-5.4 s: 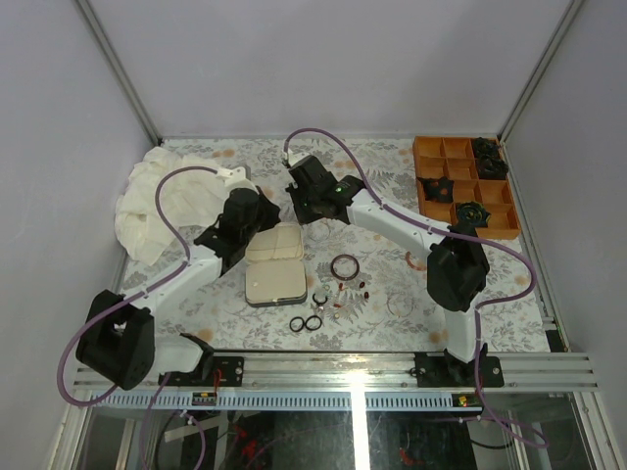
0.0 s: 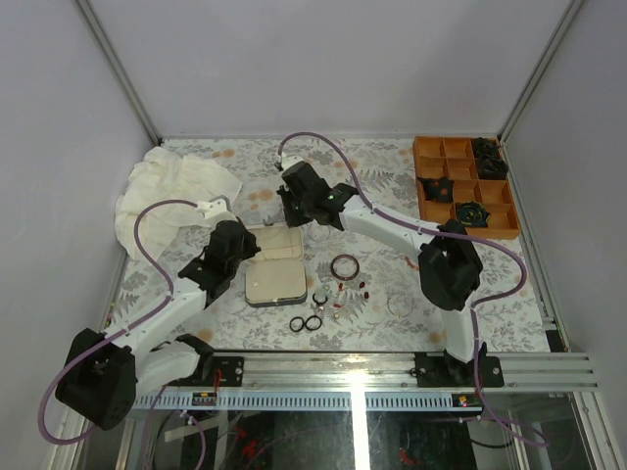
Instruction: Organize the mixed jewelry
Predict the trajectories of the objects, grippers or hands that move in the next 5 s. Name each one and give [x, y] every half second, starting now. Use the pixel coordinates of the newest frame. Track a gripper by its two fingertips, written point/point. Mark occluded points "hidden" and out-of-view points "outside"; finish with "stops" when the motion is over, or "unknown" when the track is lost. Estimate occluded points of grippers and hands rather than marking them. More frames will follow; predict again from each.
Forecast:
robot's left gripper: [254, 237]/[254, 237] [253, 237]/[253, 237] [252, 236]/[252, 236] [260, 220]/[260, 220] [266, 216]/[266, 216] [269, 214]/[269, 214] [269, 204]/[269, 204] stops
robot's right gripper: [287, 219]/[287, 219] [284, 217]/[284, 217] [282, 214]/[282, 214] [286, 237]/[292, 234] [287, 239]/[295, 234] [284, 232]/[293, 227] [277, 237]/[287, 230] [276, 231]/[279, 228] stops

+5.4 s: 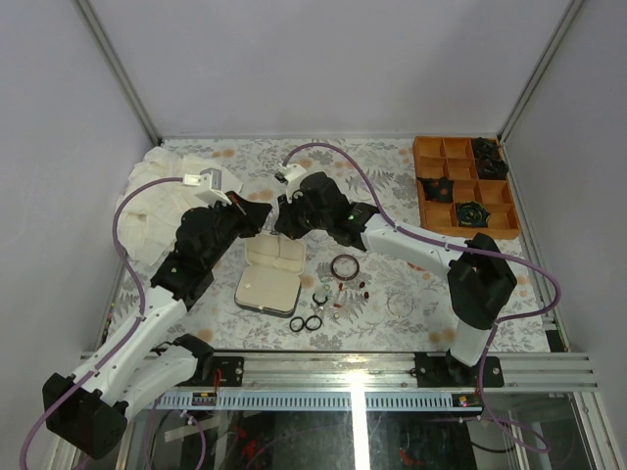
thin silver chain necklace: [273, 227] [274, 229] [275, 231] [276, 233] [277, 236] [277, 238] [278, 240] [279, 242] [280, 244] stops
robot's left gripper: [270, 205]/[270, 205] [271, 205]/[271, 205] [271, 208]/[271, 208] [276, 215]/[276, 215] [277, 217]/[277, 217] [276, 239]/[276, 239] [272, 249]/[272, 249] [272, 248]/[272, 248] stops
robot's right gripper: [276, 228]/[277, 227] [279, 228]/[279, 228] [285, 233]/[285, 233] [287, 235]/[287, 235] [289, 236]/[289, 236] [294, 242]/[294, 242] [290, 235]/[290, 235] stops

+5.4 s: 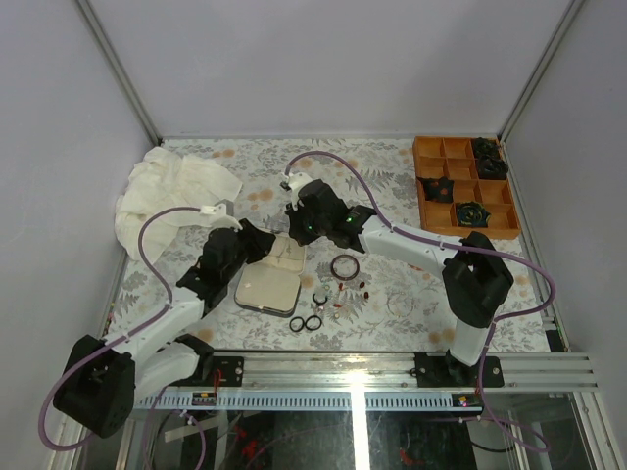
robot's left gripper: [269, 238]/[274, 236] [273, 248]/[277, 247] [275, 251]/[282, 249] [276, 253]/[284, 251] [276, 247]/[284, 245] [277, 245]/[285, 243] [277, 243]/[285, 241] [277, 240]/[285, 238] [277, 240]/[285, 237] [275, 237]/[283, 234] [273, 243]/[281, 241]

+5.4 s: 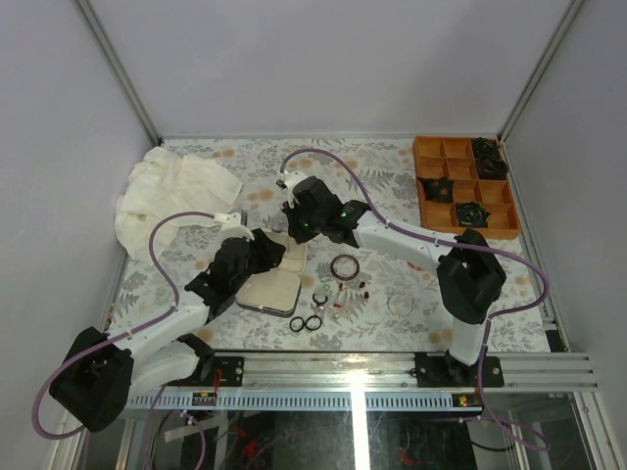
robot's left gripper: [275, 250]/[284, 248] [276, 253]/[286, 250] [278, 248]/[287, 246] [276, 247]/[285, 245] [276, 244]/[284, 241] [272, 239]/[281, 236] [266, 241]/[271, 239] [264, 250]/[273, 247] [270, 250]/[278, 248] [270, 248]/[279, 245] [271, 244]/[287, 241]
robot's right gripper: [290, 233]/[290, 233] [290, 233]/[290, 233] [291, 233]/[291, 233] [290, 234]/[290, 234] [290, 235]/[290, 235] [284, 226]/[284, 226] [280, 219]/[280, 219] [281, 218]/[281, 218] [287, 221]/[287, 221] [294, 229]/[294, 229] [294, 231]/[294, 231]

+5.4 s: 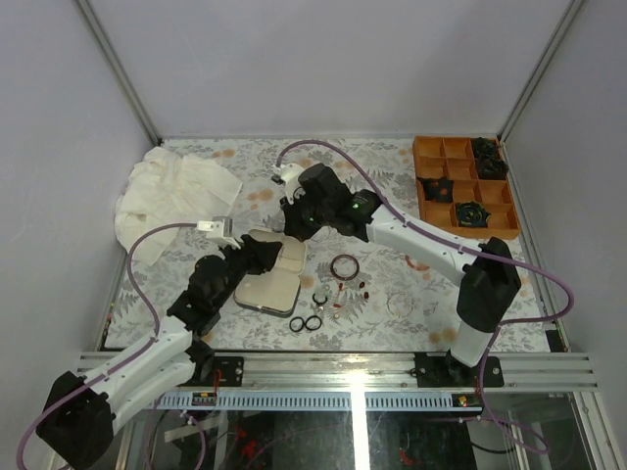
robot's left gripper: [270, 243]/[281, 243] [277, 244]/[283, 244] [278, 241]/[280, 241] [277, 247]/[278, 247] [275, 246]/[276, 246] [276, 250]/[277, 250] [284, 258]/[285, 258] [287, 251]/[287, 251] [287, 242]/[288, 242] [287, 239]/[287, 239] [287, 237]/[287, 237]
robot's right gripper: [286, 232]/[286, 232] [286, 236]/[286, 236] [287, 229]/[287, 229] [282, 218]/[282, 218] [288, 209]/[288, 209] [295, 204]/[295, 204] [298, 202]/[298, 202] [298, 201]/[298, 201] [299, 196]/[299, 196] [303, 204]/[303, 204] [307, 207]/[307, 207]

